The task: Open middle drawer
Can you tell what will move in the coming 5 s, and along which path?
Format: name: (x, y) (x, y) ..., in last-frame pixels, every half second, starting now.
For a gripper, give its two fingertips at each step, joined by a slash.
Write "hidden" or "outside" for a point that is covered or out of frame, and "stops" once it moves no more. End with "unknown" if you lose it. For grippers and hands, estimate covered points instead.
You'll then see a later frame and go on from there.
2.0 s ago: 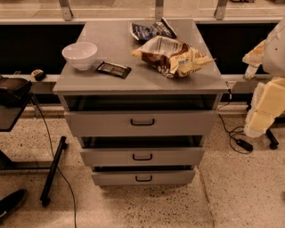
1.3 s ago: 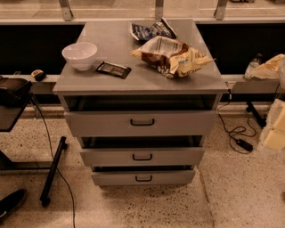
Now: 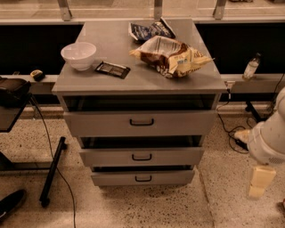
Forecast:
robot gripper: (235, 135)/(253, 197) (226, 146)/(248, 206) (221, 151)/(245, 211) (217, 155)/(244, 214) (198, 156)/(224, 211) (177, 157)/(200, 207) (163, 158)/(185, 204) (163, 148)/(179, 190) (163, 141)/(175, 180) (166, 143)/(174, 178) (170, 148)/(173, 172)

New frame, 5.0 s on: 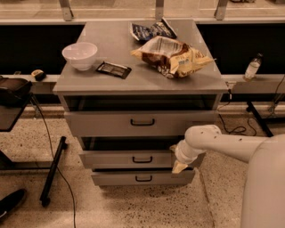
gray drawer with black handle: (142, 154) (142, 159) (142, 165) stops
robot gripper: (170, 148)/(173, 172) (173, 160)/(180, 189) (176, 171)/(187, 206) (178, 181)/(197, 217) (181, 190)/(207, 226) (178, 187)/(193, 215) (175, 185)/(176, 187) (171, 181)/(172, 183) (167, 176)/(168, 179) (164, 172)/(166, 175) (166, 166)/(167, 169)

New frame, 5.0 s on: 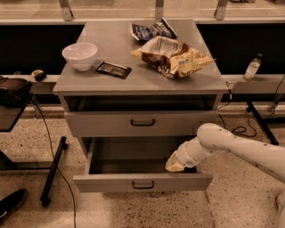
gray drawer with black handle: (142, 166) (142, 166) (142, 166) (143, 166) (143, 166) (143, 166) (142, 168) (143, 172) (143, 174) (143, 177) (143, 181)
robot gripper: (166, 166)/(167, 169) (165, 166)/(167, 169) (166, 161)/(165, 171) (166, 158)/(164, 172) (165, 162)/(164, 171) (165, 166)/(165, 171) (163, 171)/(164, 174) (163, 175)/(164, 178) (162, 180)/(163, 184) (160, 186)/(162, 190) (159, 195)/(161, 199)

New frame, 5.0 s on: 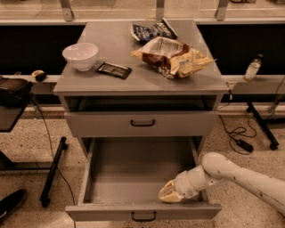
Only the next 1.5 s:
robot gripper: (159, 195)/(161, 199) (159, 202)/(160, 205) (159, 205)/(162, 210) (162, 196)/(164, 200)

